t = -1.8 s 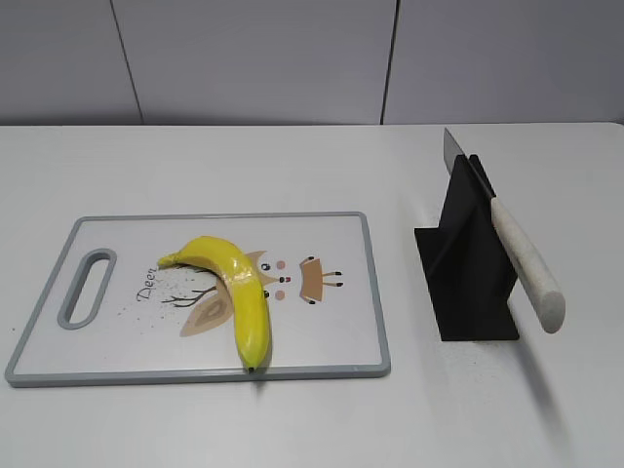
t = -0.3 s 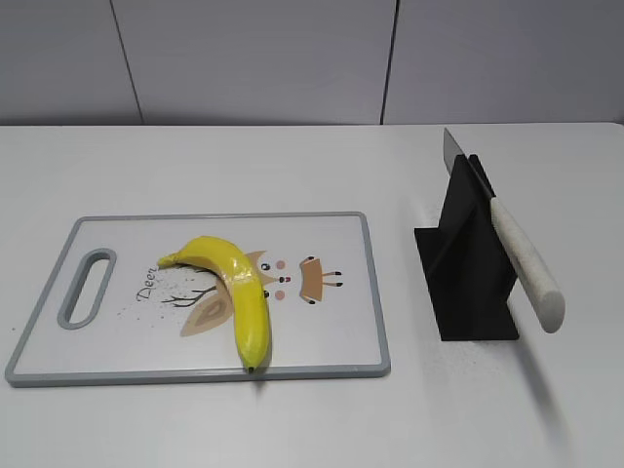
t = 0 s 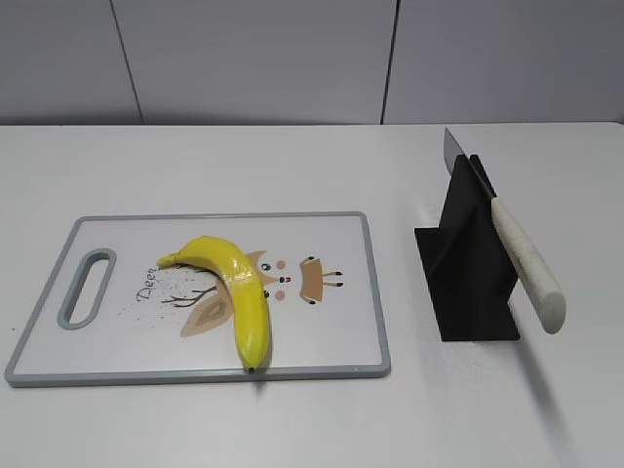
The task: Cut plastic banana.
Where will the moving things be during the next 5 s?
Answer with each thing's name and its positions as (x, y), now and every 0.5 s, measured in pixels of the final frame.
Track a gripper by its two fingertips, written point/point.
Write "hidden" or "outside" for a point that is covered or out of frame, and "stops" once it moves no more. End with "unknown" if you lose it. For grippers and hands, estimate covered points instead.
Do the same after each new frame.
white-handled knife: (505, 230) (505, 230) (505, 230) (505, 230) (505, 230) (508, 227) (527, 183) (529, 122) (501, 77) (432, 90) (347, 128)
robot's right gripper: outside outside (533, 246)/(598, 237) (493, 291)/(552, 280) (503, 310)/(528, 306) (500, 306)/(525, 303) (538, 251)/(562, 250) (549, 152)/(574, 152) (528, 114)/(550, 111) (453, 138)/(465, 126) (401, 155)/(404, 140)

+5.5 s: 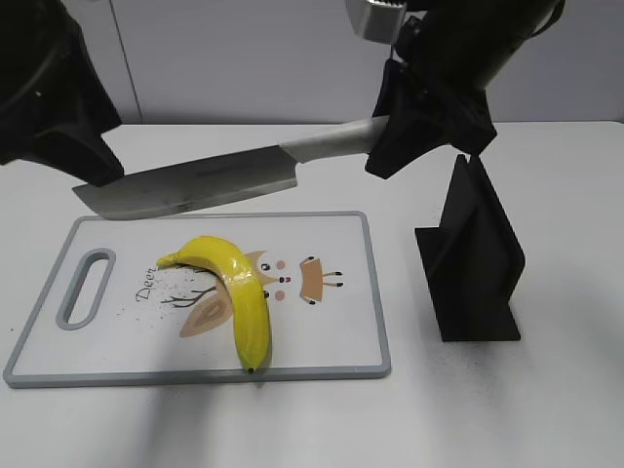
white-handled knife: (265, 164) (263, 166) (261, 169) (276, 212) (291, 255) (284, 218) (278, 181) (280, 166) (291, 162) (325, 136) (419, 128)
robot's left gripper: (126, 133)/(118, 196) (147, 181)/(146, 186) (144, 189)/(144, 189) (192, 247)/(192, 247) (211, 277)/(211, 277) (189, 250)/(189, 251) (166, 198)/(166, 198) (169, 164)/(170, 223) (153, 107)/(173, 165) outside/(45, 37) outside
robot's right gripper: (365, 169)/(361, 154) (357, 164)/(353, 149) (355, 188)/(352, 174) (363, 248)/(361, 236) (372, 287)/(370, 275) (370, 230)/(368, 217) (370, 181)/(368, 167) (368, 180)/(367, 167) (373, 177)/(372, 164) (368, 139)/(375, 130) (431, 58)/(449, 53)

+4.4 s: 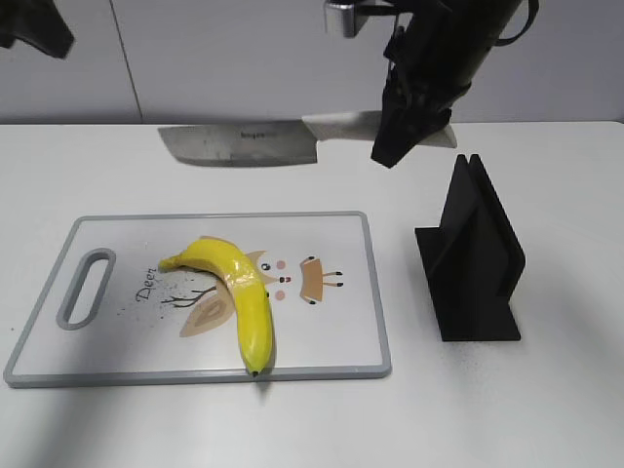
white-handled knife: (306, 137) (400, 129) (494, 121) (538, 142) (532, 181) (520, 207) (507, 231) stops
robot's left gripper: (21, 39)/(76, 59) outside outside outside outside stops
robot's right gripper: (372, 160)/(377, 150) (401, 72)/(418, 68) (554, 97)/(578, 97) (541, 191)/(564, 193) (534, 230)/(557, 231) (522, 266)/(544, 267) (492, 284)/(551, 289) (556, 257)/outside outside outside outside

